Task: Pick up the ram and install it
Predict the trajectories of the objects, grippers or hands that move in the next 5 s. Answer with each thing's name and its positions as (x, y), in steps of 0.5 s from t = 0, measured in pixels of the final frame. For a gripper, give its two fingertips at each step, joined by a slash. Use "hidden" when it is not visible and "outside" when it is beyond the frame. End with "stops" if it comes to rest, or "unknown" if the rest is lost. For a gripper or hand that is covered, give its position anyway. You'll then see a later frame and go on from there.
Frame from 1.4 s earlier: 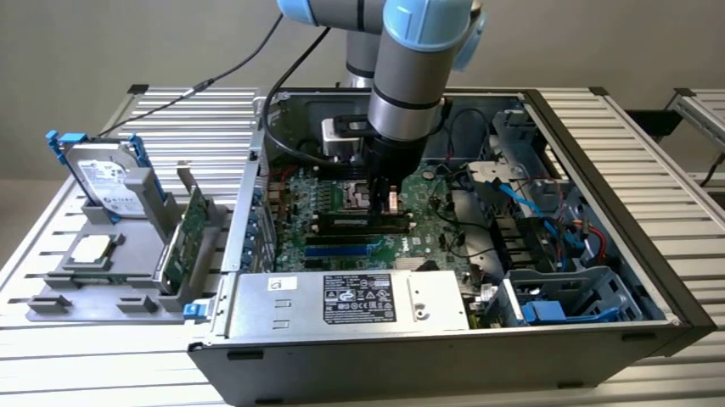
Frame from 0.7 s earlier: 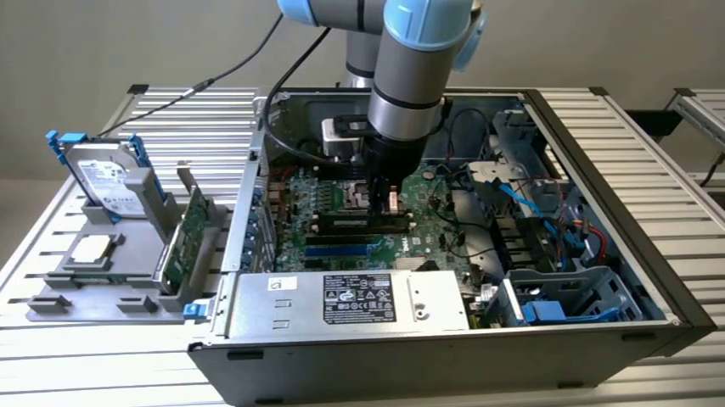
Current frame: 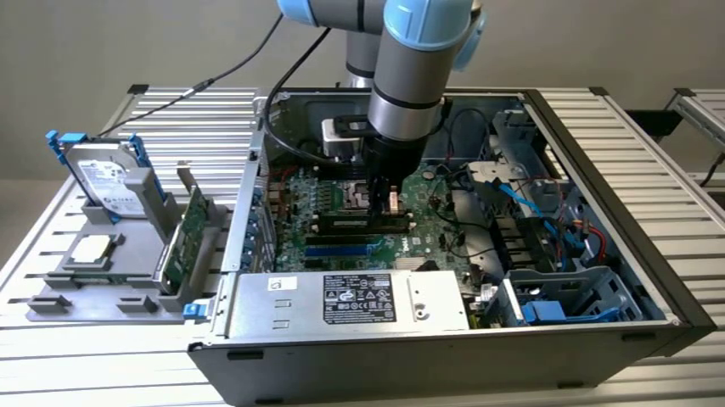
gripper: (374, 221)/(374, 224) (374, 221)/(374, 224) (373, 221)/(374, 224) (373, 221)/(374, 224) (373, 222)/(374, 225) (373, 222)/(374, 225) (372, 222)/(373, 225) (370, 217)/(373, 230) (365, 207)/(370, 229) (362, 198)/(367, 220) (363, 191)/(368, 212)

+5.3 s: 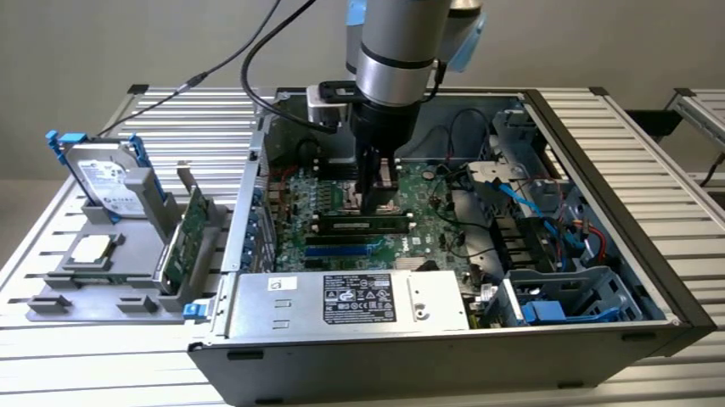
gripper: (363, 191)/(368, 212) (364, 197)/(366, 207) (365, 202)/(365, 202) (365, 202)/(365, 202) (365, 202)/(365, 202) (365, 201)/(365, 202) (367, 203)/(367, 203) (369, 206)/(369, 206) (368, 210)/(368, 210) stops

